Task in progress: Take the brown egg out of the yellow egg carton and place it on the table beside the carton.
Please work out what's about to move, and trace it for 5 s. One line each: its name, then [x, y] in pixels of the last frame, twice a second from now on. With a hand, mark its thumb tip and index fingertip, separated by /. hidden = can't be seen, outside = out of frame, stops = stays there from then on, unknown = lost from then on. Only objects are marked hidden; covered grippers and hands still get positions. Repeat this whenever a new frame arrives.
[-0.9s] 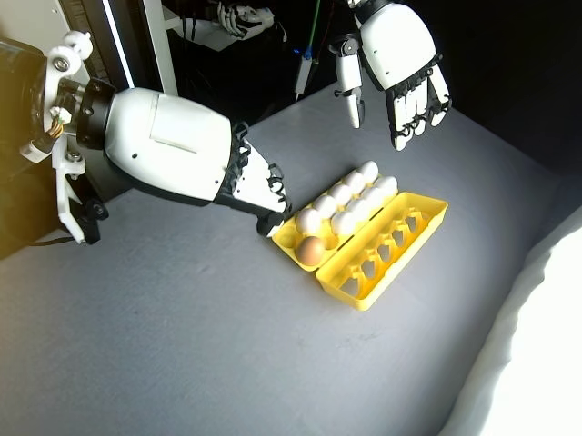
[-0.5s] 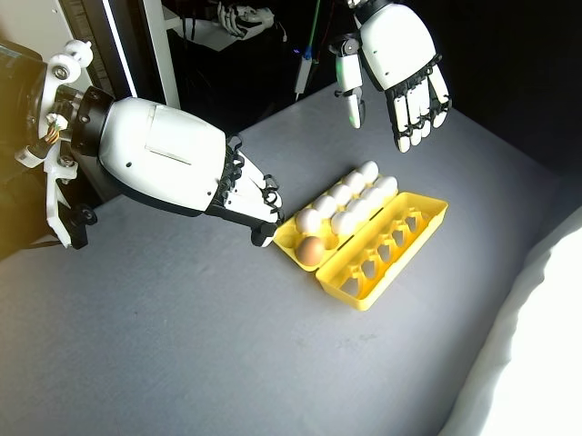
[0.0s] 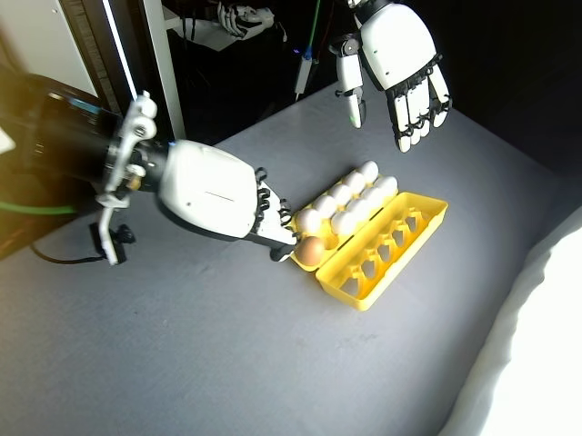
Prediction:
left robot hand: [251, 218]/[288, 227] [282, 224]/[321, 232] [296, 229]/[336, 235] [298, 231]/[339, 237] [300, 233]/[341, 240] [299, 237]/[340, 243] [299, 241]/[335, 248] [298, 245]/[324, 252] [296, 247]/[318, 255] [294, 256]/[316, 265] [291, 265]/[314, 274]

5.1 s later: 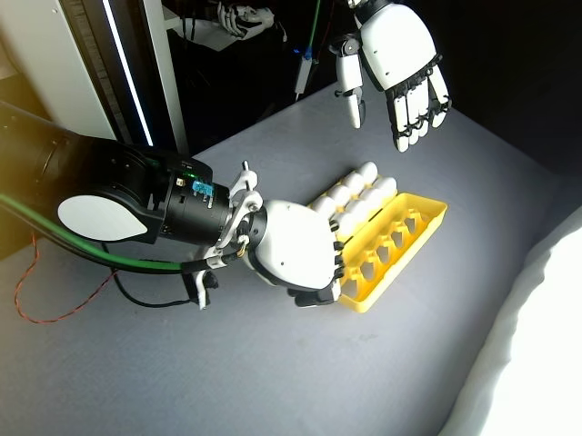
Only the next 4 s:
left robot hand: [290, 267]/[314, 276] [280, 270]/[304, 279] [272, 272]/[295, 282] [272, 272]/[296, 282] [274, 267]/[304, 277] [276, 262]/[312, 273] [280, 259]/[320, 269] [283, 256]/[325, 266] [278, 257]/[321, 265]

